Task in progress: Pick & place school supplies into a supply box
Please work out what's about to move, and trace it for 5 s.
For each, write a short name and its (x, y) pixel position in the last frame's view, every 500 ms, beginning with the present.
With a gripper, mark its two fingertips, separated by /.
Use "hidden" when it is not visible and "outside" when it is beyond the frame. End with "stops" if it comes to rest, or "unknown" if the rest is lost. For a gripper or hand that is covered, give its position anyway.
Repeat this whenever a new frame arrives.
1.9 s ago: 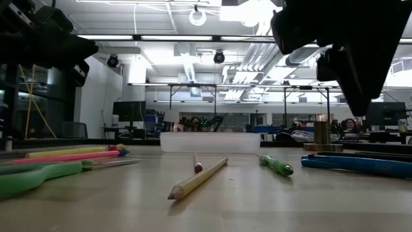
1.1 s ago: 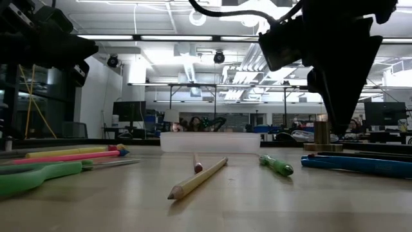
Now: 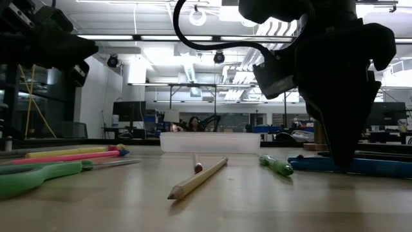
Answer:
blue utility knife: (353, 166) (356, 165) (356, 165) (349, 147) (313, 92) hidden hidden hidden hidden hidden hidden
robot's left gripper: (96, 50)/(91, 45) (96, 50)/(91, 45) (99, 53)/(94, 47) (99, 53)/(95, 47) (99, 52)/(95, 47) (100, 32)/(95, 25) stops
robot's right gripper: (342, 170)/(340, 169) (346, 182)/(346, 181) (344, 182)/(344, 182) (325, 152)/(325, 153) (287, 90)/(288, 91) (244, 15)/(244, 16) outside outside outside outside outside

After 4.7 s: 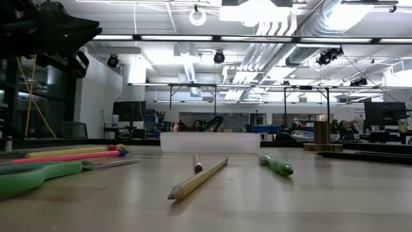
blue utility knife: hidden hidden hidden (240, 1) hidden (200, 2) (172, 3) (163, 4) (162, 4) stops
robot's left gripper: (101, 31)/(97, 23) (101, 31)/(97, 24) (102, 32)/(99, 25) (104, 33)/(100, 26) (104, 34)/(100, 26) (101, 19)/(97, 11) (107, 24)/(103, 17) (124, 13)/(120, 6) (152, 11)/(148, 4) (162, 7)/outside (158, 21)/(154, 14)
robot's right gripper: outside outside outside outside outside outside outside outside outside outside outside/(160, 0)

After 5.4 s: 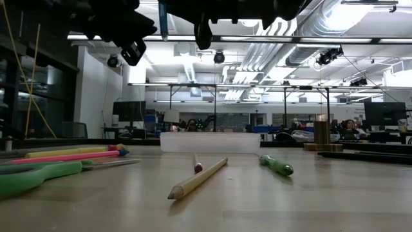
blue utility knife: (162, 8) (163, 11) (163, 14) (163, 16) (164, 17) (164, 18) (164, 19) (165, 20) (165, 22) (169, 30) (179, 45)
robot's left gripper: (156, 30)/(152, 22) (165, 43)/(159, 25) (170, 33)/(165, 16) (170, 29)/(167, 18) (169, 27)/(168, 22) (170, 27)/(169, 23) (170, 27)/(169, 23) (170, 31)/(169, 27) (170, 31)/(170, 28) (173, 29)/(173, 26) (184, 31)/(185, 29)
robot's right gripper: outside/(160, 0) (160, 3)/(160, 5) (160, 7)/(161, 8) (160, 7)/(161, 9) (160, 7)/(161, 8) (160, 4)/(161, 11) (160, 0)/(161, 11) (168, 5)/(169, 17) (211, 9)/(212, 19) (268, 50)/(269, 56) (283, 60)/(283, 65)

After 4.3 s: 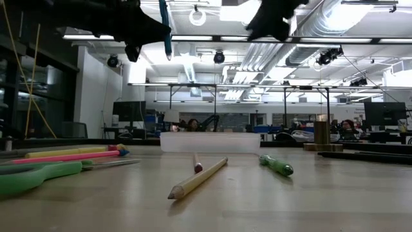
blue utility knife: (165, 24) (175, 39) (184, 54) (192, 69) (195, 85) (198, 102) (199, 117) (197, 125) (203, 125) (204, 127) (203, 133)
translucent white plastic box: (210, 142) (210, 142) (210, 142) (210, 142) (210, 142) (210, 142) (208, 142) (202, 142) stops
robot's left gripper: (171, 34)/(171, 30) (178, 26)/(178, 24) (187, 54)/(188, 53) (191, 78)/(192, 77) (198, 93)/(199, 93) (202, 111)/(202, 111) (191, 125)/(191, 125) (190, 133)/(189, 133) (197, 133)/(197, 134) (200, 134)/(200, 134) (199, 139)/(199, 140)
robot's right gripper: (247, 33)/(249, 40) (279, 58)/(280, 63) (294, 68)/(294, 71) (313, 98)/(313, 98) (308, 97)/(309, 99) (304, 72)/(306, 77) (306, 64)/(306, 70) (305, 64)/(306, 71) (305, 62)/(305, 70) (304, 59)/(304, 67) (304, 59)/(304, 67)

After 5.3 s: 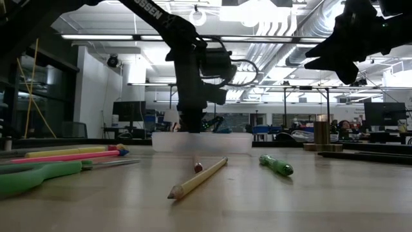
robot's left gripper: (198, 143)/(198, 144) (198, 142)/(199, 143) (206, 104)/(208, 103) (185, 85)/(186, 82) (168, 51)/(172, 48) (132, 33)/(137, 29) (100, 61)/(106, 58) (93, 83)/(101, 80) (96, 107)/(106, 106) (105, 116)/(115, 114) (105, 134)/(115, 132)
robot's right gripper: (304, 58)/(304, 66) (304, 58)/(304, 66) (307, 55)/(306, 64) (309, 53)/(307, 62) (310, 52)/(308, 61) (311, 49)/(308, 59) (310, 46)/(307, 56) (307, 53)/(304, 63) (308, 63)/(306, 72) (305, 64)/(304, 72) (304, 67)/(303, 74)

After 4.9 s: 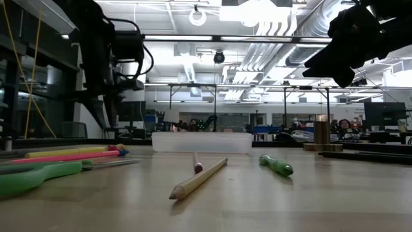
pink eraser: (111, 148) (111, 148) (111, 148) (109, 148) (106, 148) (91, 142) (103, 115) (134, 53) (153, 3) hidden hidden
robot's left gripper: (105, 130)/(115, 128) (109, 140)/(119, 139) (104, 149)/(114, 149) (100, 151)/(110, 150) (102, 151)/(104, 151) (94, 144)/(96, 144) (108, 115)/(109, 115) (140, 53)/(140, 52) (159, 0)/outside outside outside
robot's right gripper: (304, 67)/(303, 74) (304, 68)/(303, 75) (304, 67)/(303, 74) (304, 67)/(303, 74) (304, 67)/(303, 74) (304, 66)/(303, 74) (304, 66)/(303, 74) (305, 65)/(304, 73) (306, 64)/(304, 72) (306, 64)/(304, 72) (302, 46)/(300, 56)

